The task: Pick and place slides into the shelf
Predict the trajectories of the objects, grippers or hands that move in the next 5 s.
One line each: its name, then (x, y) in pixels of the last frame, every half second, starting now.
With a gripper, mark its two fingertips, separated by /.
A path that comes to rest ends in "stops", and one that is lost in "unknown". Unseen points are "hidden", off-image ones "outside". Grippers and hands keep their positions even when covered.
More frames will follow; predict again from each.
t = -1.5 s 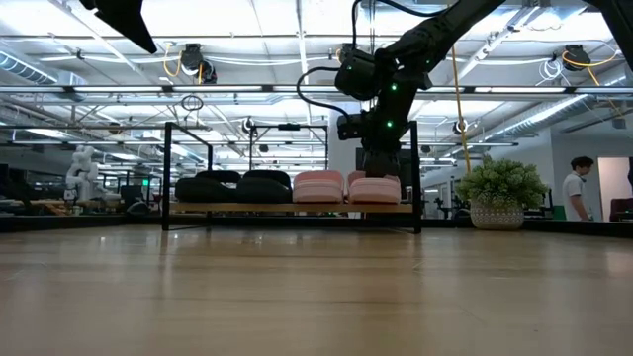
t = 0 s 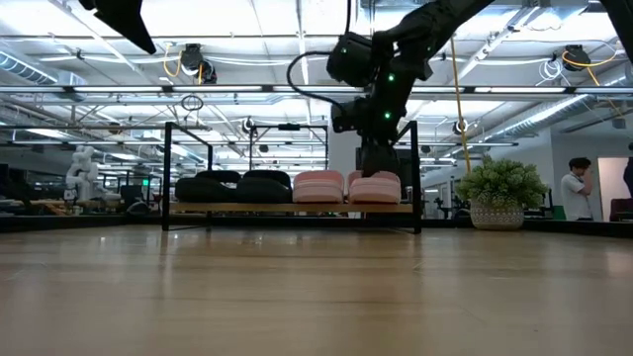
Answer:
robot's left gripper: (146, 49)/(153, 54) (130, 62)/(135, 61) (123, 28)/(122, 8) outside (178, 54)/(178, 54) (192, 73)/(192, 73) (198, 59)/(198, 59) (202, 63)/(202, 63) (209, 79)/(209, 79) (165, 67)/(165, 67) (149, 80)/(149, 80)
robot's right gripper: (363, 177)/(362, 162) (359, 86)/(364, 72) outside outside (376, 54)/(376, 54) (426, 37)/(426, 37) (445, 39)/(445, 39) (451, 78)/(451, 78) (454, 66)/(454, 66) (460, 65)/(460, 65) (461, 85)/(461, 85)

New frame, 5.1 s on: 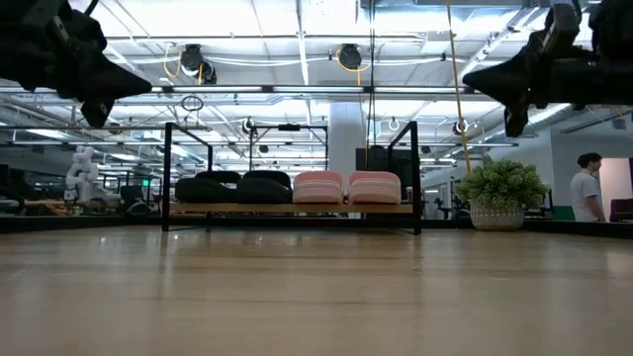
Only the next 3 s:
robot's left gripper: (151, 86)/(151, 86) (143, 108)/(143, 108) (138, 118)/(138, 118) stops
robot's right gripper: (463, 90)/(463, 90) (463, 99)/(463, 99) (467, 120)/(467, 120) stops

